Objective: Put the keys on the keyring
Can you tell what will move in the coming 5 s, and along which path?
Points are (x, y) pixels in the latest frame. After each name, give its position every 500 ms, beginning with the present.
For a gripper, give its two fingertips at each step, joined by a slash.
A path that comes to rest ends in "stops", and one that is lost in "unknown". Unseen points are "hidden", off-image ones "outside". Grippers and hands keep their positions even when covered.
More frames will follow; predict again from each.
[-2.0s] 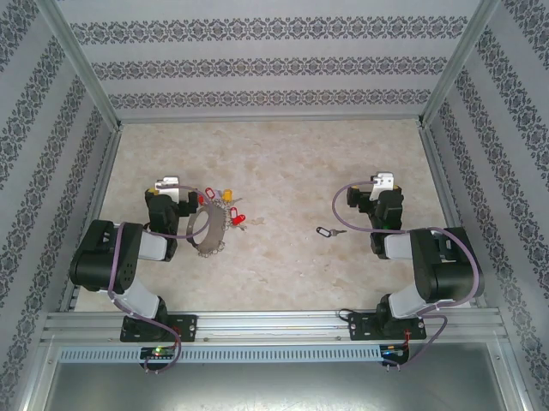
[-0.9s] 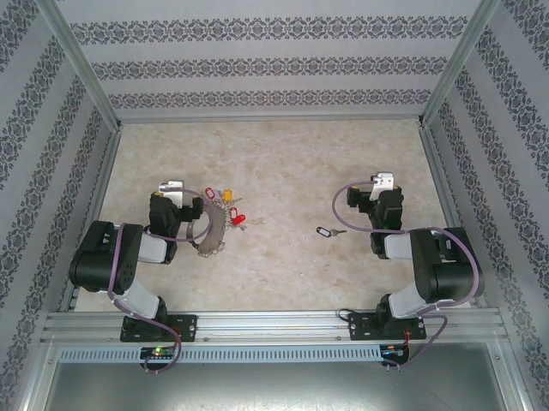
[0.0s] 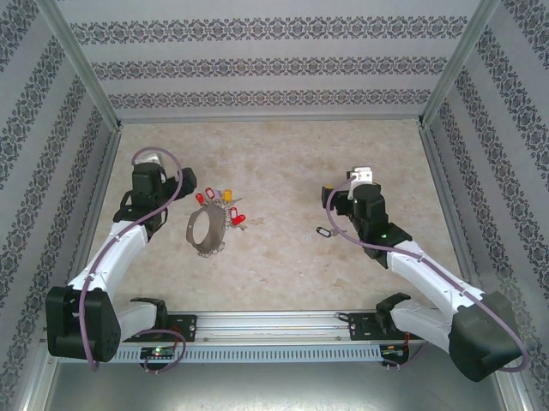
large metal keyring with tagged keys: (213, 223) (213, 223) (215, 222) (229, 221) (236, 219) (235, 220) (234, 220) (234, 220) (238, 222) (241, 224) (244, 226)
robot's left gripper: (159, 184)/(187, 174) (177, 224)/(202, 211) (183, 234)/(208, 221) (214, 240)/(237, 229) (227, 240)/(246, 233) (207, 229)/(219, 223) (205, 228)/(216, 223) (205, 228)/(216, 222) (205, 230)/(216, 224) (207, 231)/(218, 225) (216, 230)/(226, 227)
robot's right gripper: (330, 186)/(361, 185) (317, 199)/(348, 195) (316, 204)/(345, 200) (317, 209)/(347, 204) (311, 223)/(333, 217) (253, 237)/(264, 231) (239, 241)/(246, 237) (242, 244)/(249, 240) (248, 245)/(256, 240) (254, 249)/(263, 244) (256, 252)/(264, 247)

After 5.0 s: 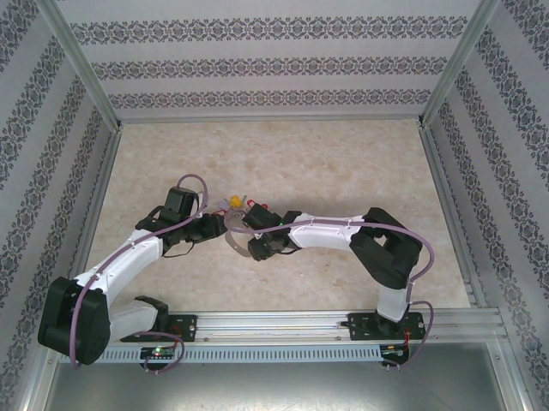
large metal keyring with tagged keys: (244, 226) (247, 228) (248, 229) (249, 229) (249, 229) (249, 229) (250, 228) (250, 228) (250, 227) (249, 227) (257, 245)
robot's left gripper: (216, 230)/(226, 227) (216, 229)/(226, 226) (218, 229)/(227, 226) (219, 228)/(228, 226) (218, 228)/(228, 225) (218, 228)/(228, 226) (218, 228)/(228, 226) (218, 228)/(228, 226) (218, 228)/(228, 225) (218, 228)/(228, 225) (222, 214)/(227, 213)
robot's right gripper: (256, 252)/(264, 247) (262, 253)/(269, 248) (262, 256)/(271, 249) (263, 263)/(271, 257) (268, 266)/(275, 262) (270, 261)/(276, 257) (274, 253)/(282, 249) (276, 247)/(285, 243) (275, 248)/(281, 244) (279, 247)/(280, 247) (273, 229)/(273, 228)

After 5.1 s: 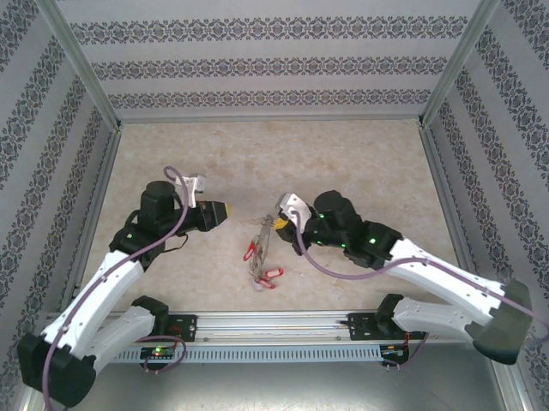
large metal keyring with tagged keys: (262, 253) (259, 254) (258, 257) (258, 256) (258, 255) (258, 254) (258, 254) (259, 253) (264, 251) (282, 255) (287, 254)
robot's left gripper: (226, 208)/(230, 209) (244, 210)/(246, 216) (257, 222)/(258, 227) (269, 233)/(269, 237) (268, 229)/(269, 234) (267, 226)/(268, 232) (268, 226)/(269, 231) (270, 224)/(271, 228) (272, 223)/(272, 223) (274, 217)/(274, 218) (248, 197)/(252, 201)
robot's right gripper: (275, 226)/(275, 226) (273, 230)/(273, 230) (272, 228)/(272, 227) (272, 227)/(273, 226) (273, 227)/(273, 226) (273, 227)/(273, 226) (272, 227)/(272, 226) (272, 226)/(272, 226) (272, 226)/(274, 220) (281, 222)/(284, 213) (284, 221)/(293, 211)

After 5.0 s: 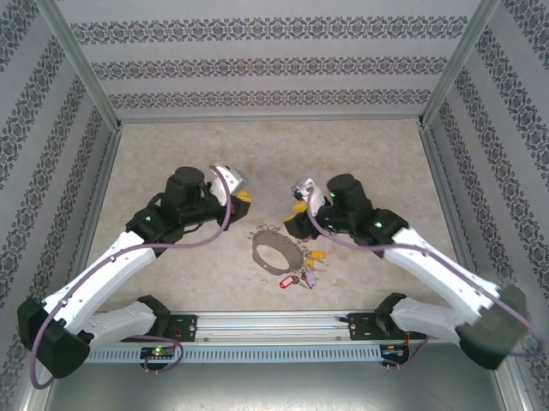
large metal keyring with tagged keys: (287, 254) (287, 254) (287, 254) (287, 254) (287, 254) (287, 254) (287, 254) (290, 254) (266, 229) (274, 237) (266, 247)
robot's left gripper: (249, 197)/(253, 201) (218, 198)/(229, 201) (233, 225)/(247, 230) (243, 229)/(252, 239) (247, 236)/(254, 245) (253, 238)/(257, 244) (251, 239)/(253, 242) (255, 240)/(255, 240) (255, 213)/(255, 213) (265, 212)/(265, 212) (265, 222)/(265, 222)
robot's right gripper: (284, 221)/(293, 210) (254, 234)/(261, 228) (281, 240)/(296, 233) (303, 212)/(319, 210) (310, 205)/(325, 205) (314, 202)/(329, 202) (317, 200)/(332, 201) (320, 198)/(335, 198) (307, 206)/(320, 200) (291, 228)/(295, 214) (275, 234)/(276, 221)

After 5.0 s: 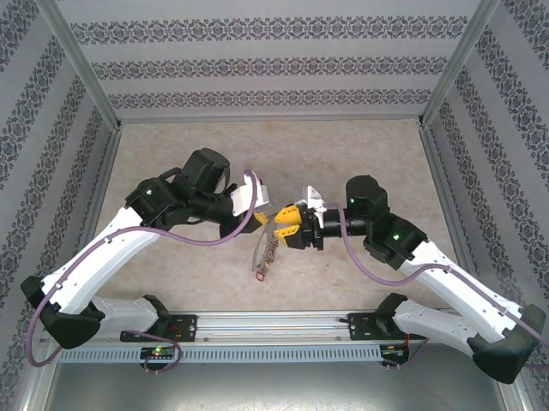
large metal keyring with tagged keys: (266, 247) (265, 250) (264, 253) (266, 247) (268, 241) (271, 235) (267, 237) (271, 235) (268, 240) (267, 245) (268, 248)
robot's left gripper: (265, 222)/(265, 222) (262, 225)/(262, 226) (262, 228)/(262, 228) (258, 217)/(261, 234) (258, 211)/(261, 224) (256, 213)/(260, 226) (261, 222)/(263, 234) (266, 220)/(268, 230) (265, 221)/(266, 228) (265, 220)/(266, 226) (267, 223)/(267, 223)
robot's right gripper: (275, 234)/(275, 222) (269, 233)/(270, 221) (266, 229)/(266, 228) (267, 218)/(267, 217) (269, 221)/(269, 220) (271, 217)/(271, 217) (270, 215)/(271, 215) (270, 219)/(270, 218) (269, 217)/(270, 217) (268, 219)/(268, 218) (270, 222)/(270, 222)

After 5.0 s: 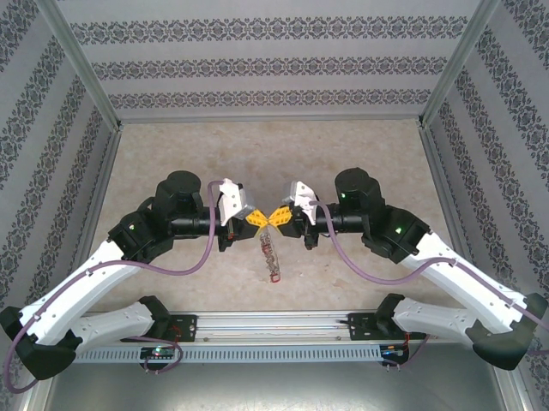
large metal keyring with tagged keys: (269, 248) (265, 246) (261, 241) (256, 238) (256, 237) (258, 236) (253, 234) (254, 237) (254, 235) stops
key with black tag: (330, 232) hidden (330, 232) (330, 232) (330, 232) (328, 232) (325, 234) (317, 242) (312, 243) stops
robot's left gripper: (267, 223)/(267, 223) (265, 222)/(265, 222) (256, 219)/(256, 219) (254, 216)/(254, 216) (252, 211)/(252, 211) stops
robot's right gripper: (270, 223)/(270, 222) (296, 216)/(311, 195) (328, 213)/(347, 215) (328, 228)/(341, 229) (325, 232)/(332, 233) (328, 233)/(330, 233) (328, 227)/(328, 227) (318, 240)/(318, 240) (312, 240)/(319, 238) (312, 241)/(316, 240) (312, 240)/(315, 240)

